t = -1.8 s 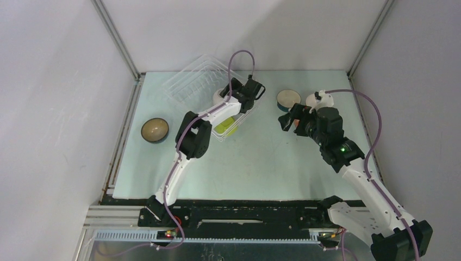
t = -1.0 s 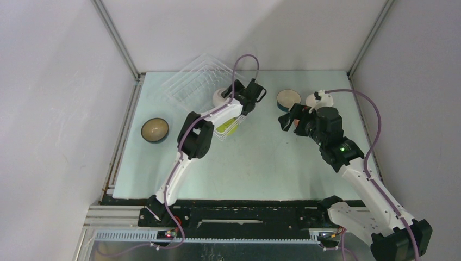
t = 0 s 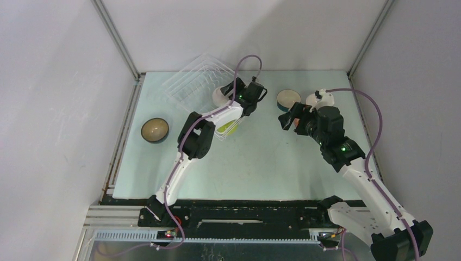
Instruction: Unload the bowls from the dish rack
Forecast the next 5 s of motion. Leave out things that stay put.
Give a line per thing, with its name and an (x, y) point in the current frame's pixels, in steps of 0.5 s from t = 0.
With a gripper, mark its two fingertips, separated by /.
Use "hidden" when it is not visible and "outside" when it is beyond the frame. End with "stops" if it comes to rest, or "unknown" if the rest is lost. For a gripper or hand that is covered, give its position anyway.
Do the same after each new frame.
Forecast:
robot's left gripper: (221, 89)/(231, 100) (221, 90)/(229, 99) (220, 90)/(227, 98) (219, 89)/(227, 97) (219, 89)/(225, 96) (219, 87)/(224, 94) (219, 87)/(223, 91) (220, 86)/(221, 88) (217, 88)/(221, 91) (202, 80)/(215, 78) (206, 97)/(217, 92)

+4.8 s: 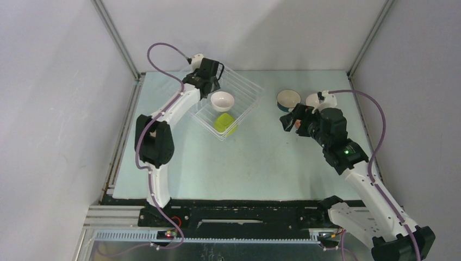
round white bowl: (223, 101) (223, 101) (221, 100) (216, 96) (234, 94) (265, 115) (274, 120) (281, 122) stops
robot's left gripper: (201, 91)/(213, 86) (206, 101)/(215, 97) (211, 103)/(211, 103) (204, 100)/(204, 100) (220, 94)/(220, 94) (251, 115)/(251, 115) (263, 125)/(263, 125) (270, 122)/(270, 122) (268, 119)/(276, 117) (252, 98)/(269, 98) (206, 111)/(223, 111)
robot's right gripper: (281, 118)/(300, 121) (282, 119)/(300, 121) (281, 119)/(300, 122) (280, 119)/(298, 121) (275, 114)/(294, 116) (314, 114)/(334, 123) (315, 116)/(335, 127) (314, 117)/(334, 126) (313, 118)/(334, 127) (307, 118)/(328, 125) (268, 122)/(286, 122)

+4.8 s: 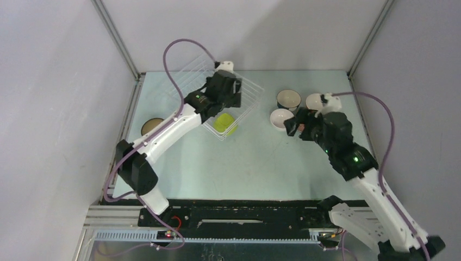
lime green square bowl with white inside: (225, 125) (225, 125) (225, 125) (223, 122) (219, 118) (215, 114) (214, 113) (213, 113) stops
robot's left gripper: (219, 97)/(237, 98) (207, 110)/(220, 112) (214, 113)/(225, 116) (213, 114)/(224, 118) (202, 102)/(214, 107) (200, 96)/(213, 100) (215, 104)/(229, 112) (211, 109)/(224, 118) (206, 98)/(219, 106) (213, 104)/(226, 114) (211, 105)/(225, 115)
robot's right gripper: (285, 122)/(304, 124) (258, 123)/(276, 122) stops

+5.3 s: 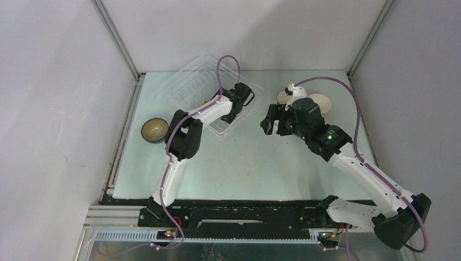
robot's left gripper: (208, 107)/(221, 118) (205, 105)/(216, 115) (204, 102)/(215, 112) (203, 99)/(212, 107) (204, 100)/(208, 104) (203, 100)/(204, 101) (200, 96)/(204, 99) (204, 100)/(213, 103) (211, 105)/(225, 110) (217, 116)/(226, 121) (219, 119)/(219, 119)

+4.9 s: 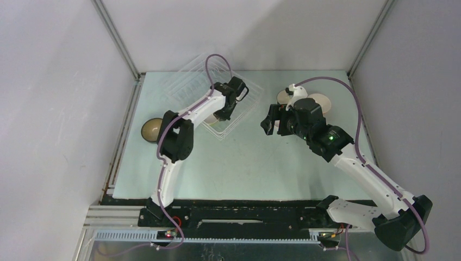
lime green square bowl with white inside: (211, 115) (206, 108) hidden hidden hidden (266, 135) stops
robot's left gripper: (219, 119)/(220, 120) (214, 110)/(214, 110) (217, 96)/(217, 96) (268, 129)/(268, 129) (278, 144)/(278, 144) (279, 140)/(279, 140) (276, 142)/(276, 143) (271, 137)/(276, 142) (242, 120)/(255, 126) (186, 124)/(206, 122) (148, 132)/(168, 123)
robot's right gripper: (262, 123)/(280, 121) (262, 123)/(280, 121) (280, 118)/(300, 120) (308, 123)/(328, 131) (320, 126)/(340, 136) (322, 127)/(342, 137) (322, 128)/(341, 137) (319, 128)/(338, 136) (299, 129)/(319, 134) (306, 121)/(323, 130) (307, 128)/(327, 131)

